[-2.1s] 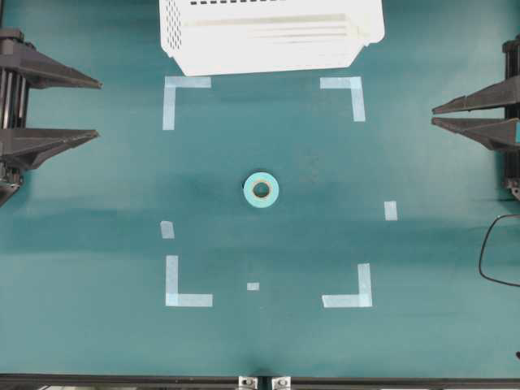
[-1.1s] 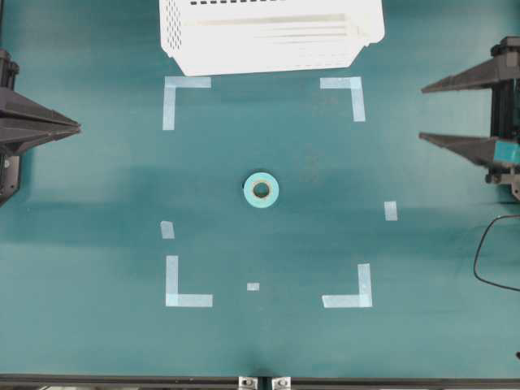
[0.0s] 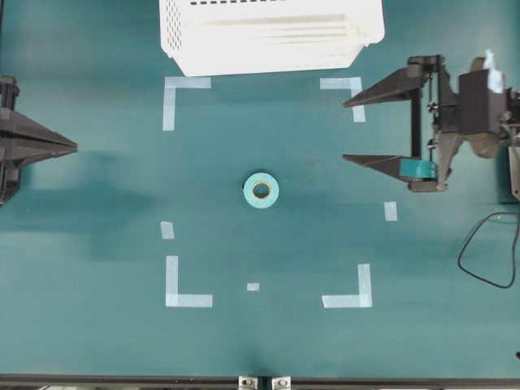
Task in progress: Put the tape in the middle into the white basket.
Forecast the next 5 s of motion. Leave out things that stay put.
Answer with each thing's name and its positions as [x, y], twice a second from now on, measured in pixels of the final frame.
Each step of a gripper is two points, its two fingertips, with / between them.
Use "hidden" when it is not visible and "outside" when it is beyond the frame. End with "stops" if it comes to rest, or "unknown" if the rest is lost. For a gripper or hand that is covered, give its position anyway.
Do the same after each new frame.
teal tape roll: [261, 190] [261, 190] [261, 190] [261, 190] [261, 190] [261, 190] [261, 190] [262, 189] [262, 188] [261, 186] [263, 177]
robot's right gripper: [350, 162]/[351, 98] [317, 178]/[317, 117] [297, 189]/[298, 131] [284, 199]/[285, 144] [272, 208]/[274, 155] [262, 210]/[265, 159] [259, 212]/[264, 163] [255, 213]/[260, 165] [258, 205]/[261, 172] [257, 204]/[261, 170] [257, 198]/[260, 161]

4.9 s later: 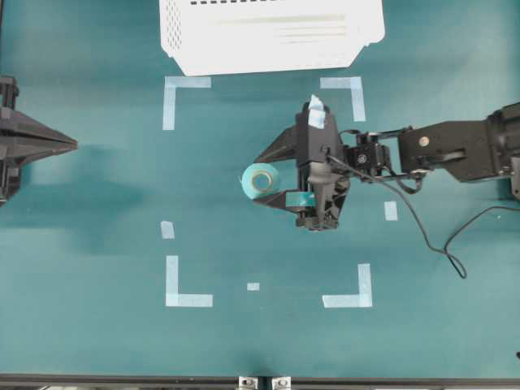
teal tape roll: [261, 181] [270, 158] [271, 131] [279, 84] [300, 29] hidden hidden hidden [305, 40] stops
robot's right gripper: [257, 199]/[260, 164] [265, 175]/[269, 138] [265, 147]/[272, 109] [269, 110]/[279, 73] [288, 41]/[305, 9] outside outside [293, 4]/outside [291, 7]/outside [291, 92]/[305, 35] [303, 152]/[307, 93]

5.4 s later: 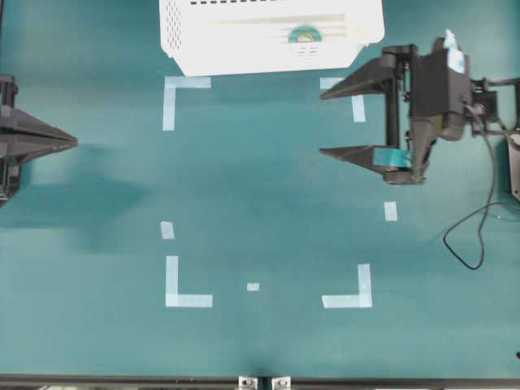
robot's right gripper: [325, 155]/[327, 94] [375, 156]/[374, 94] [427, 159]/[426, 97] [449, 161]/[448, 101] [453, 164]/[454, 107] [453, 167]/[454, 112] [453, 168]/[454, 113] [457, 172]/[456, 117] stops

